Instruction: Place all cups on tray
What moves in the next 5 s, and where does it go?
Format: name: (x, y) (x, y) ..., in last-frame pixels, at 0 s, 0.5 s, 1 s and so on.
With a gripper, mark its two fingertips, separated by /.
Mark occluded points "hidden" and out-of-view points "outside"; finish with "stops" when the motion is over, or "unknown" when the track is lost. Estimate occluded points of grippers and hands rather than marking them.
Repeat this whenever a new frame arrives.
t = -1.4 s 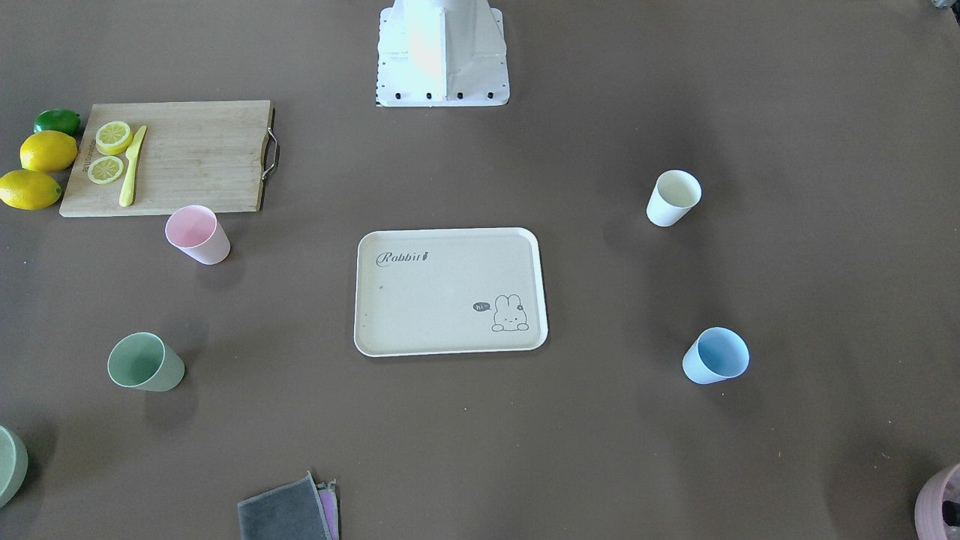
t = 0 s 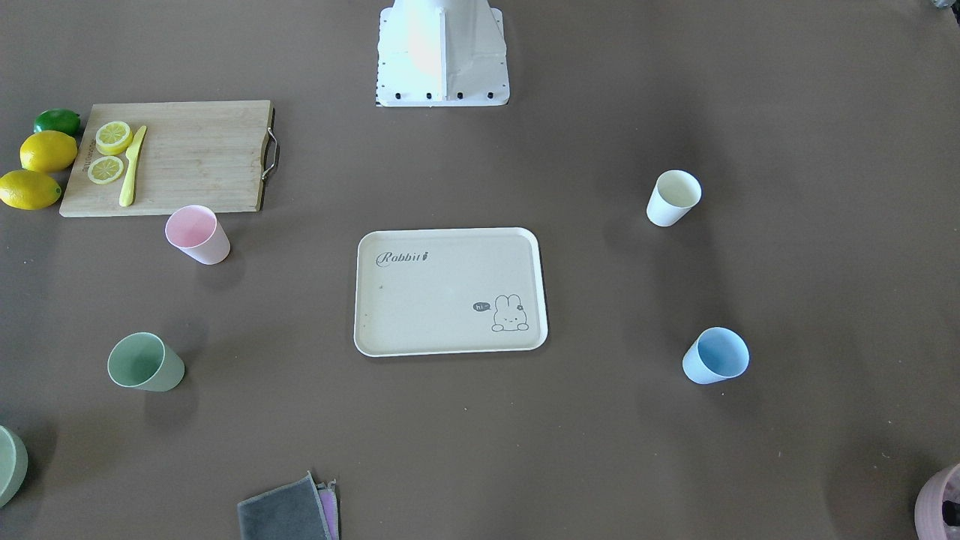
pink cup: (198, 234) (198, 234) (198, 234) (198, 234) (198, 234) (198, 234) (198, 234) (198, 234) (198, 234) (198, 234) (218, 237)
robot's left gripper: outside outside outside outside outside (937, 204)/(887, 197) (853, 215)/(805, 210) (838, 217)/(790, 211) (837, 217)/(789, 211) (834, 217)/(786, 211) (805, 210)/(761, 206)
robot's right gripper: outside outside outside outside outside outside (106, 228)/(49, 247) (168, 225)/(115, 244) (194, 233)/(145, 250) (192, 236)/(159, 247) (182, 241)/(180, 241)

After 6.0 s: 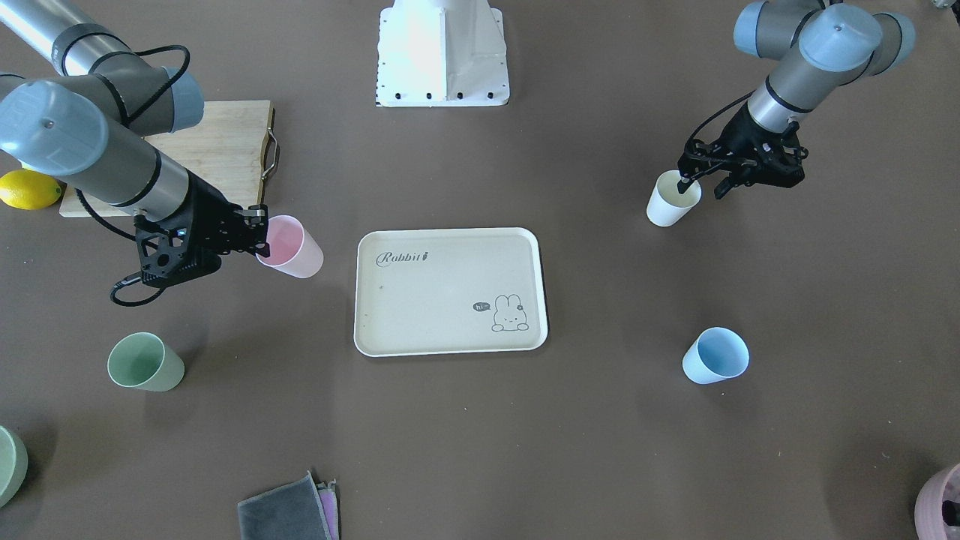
pink cup: (290, 246) (319, 248) (348, 251) (366, 254) (372, 258) (378, 263) stops
cream cup: (674, 198) (633, 205) (593, 211) (562, 221) (539, 235) (516, 248) stops
green cup: (146, 363) (146, 363) (146, 363) (146, 363) (146, 363) (146, 363) (146, 363) (146, 363) (146, 363) (146, 363) (189, 360)
robot's left gripper: (716, 195)/(680, 190) (691, 196)/(685, 195) (641, 204)/(640, 204) (557, 228)/(556, 227) (530, 248)/(529, 248) (546, 249)/(516, 248) (645, 271)/(587, 265) (755, 298)/(692, 292) (770, 303)/(707, 298) (778, 307)/(715, 303) (809, 328)/(745, 324)
robot's right gripper: (266, 252)/(265, 253) (314, 257)/(313, 257) (334, 257)/(332, 257) (350, 257)/(348, 258) (358, 262)/(356, 263) (369, 261)/(330, 269) (275, 300)/(215, 311) (142, 367)/(78, 373) (129, 371)/(68, 373) (146, 361)/(100, 363) (138, 365)/(131, 365)

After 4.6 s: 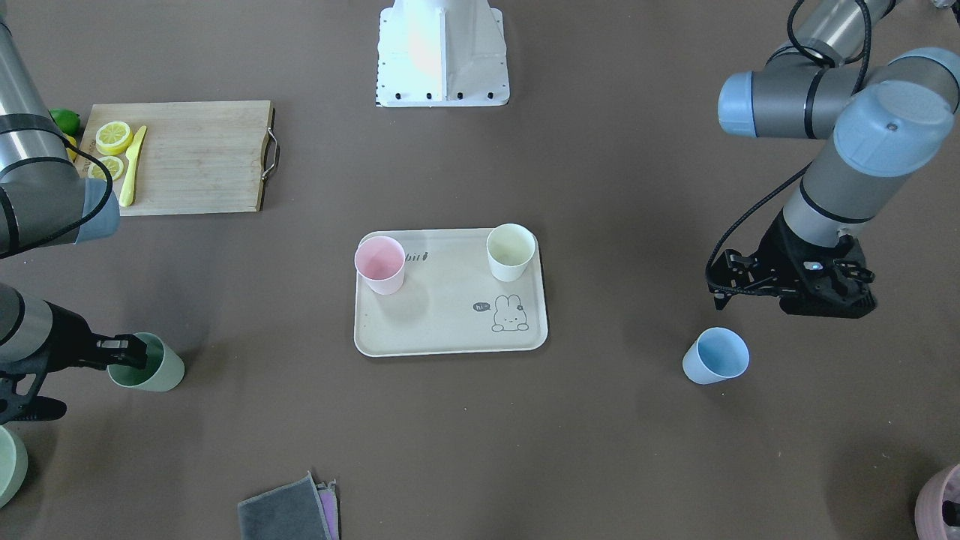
green cup: (146, 363) (197, 359) (249, 355) (297, 348) (331, 327) (365, 306) (369, 309) stops
blue cup: (715, 355) (715, 355) (715, 355) (710, 355) (687, 352) (665, 349) (596, 327) (528, 305) (514, 303) stops
robot's left gripper: (784, 309)/(719, 305) (811, 333)/(748, 329) (803, 352)/(746, 349) (787, 359)/(738, 356) (745, 355)/(723, 354) (686, 352)/(685, 351) (583, 323)/(582, 323) (537, 305)/(536, 305) (554, 307)/(526, 304) (686, 325)/(630, 315) (902, 334)/(839, 319)
robot's right gripper: (145, 361)/(107, 363) (139, 366)/(136, 367) (193, 373)/(192, 373) (283, 348)/(281, 348) (324, 325)/(323, 325) (346, 310)/(344, 310) (352, 309)/(351, 309) (369, 307)/(335, 310) (349, 314)/(291, 318) (240, 347)/(180, 352) (13, 360)/outside

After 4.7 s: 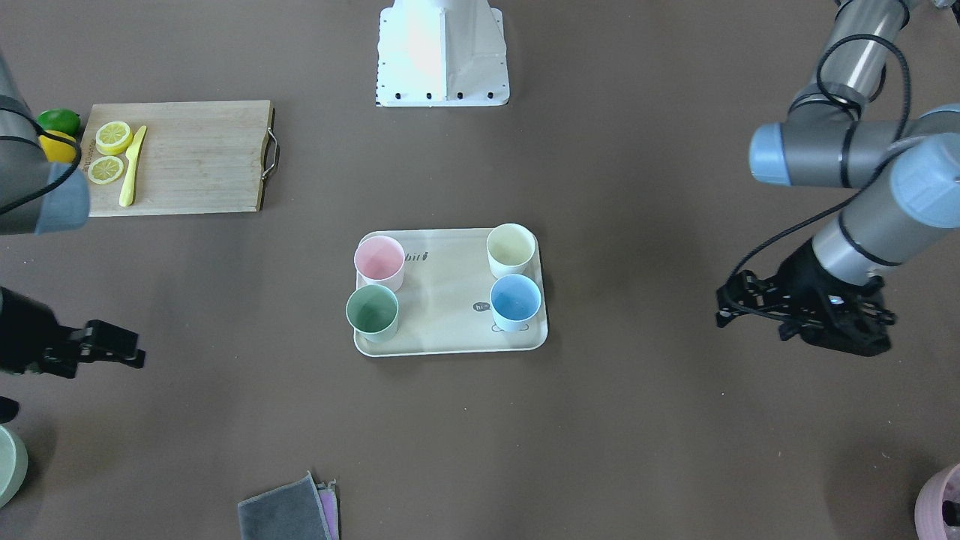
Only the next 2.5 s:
robot's left gripper: (778, 335)/(720, 322) outside/(909, 307) outside outside outside/(949, 216) outside/(945, 208)
robot's right gripper: (139, 361)/(76, 371) outside outside outside outside outside

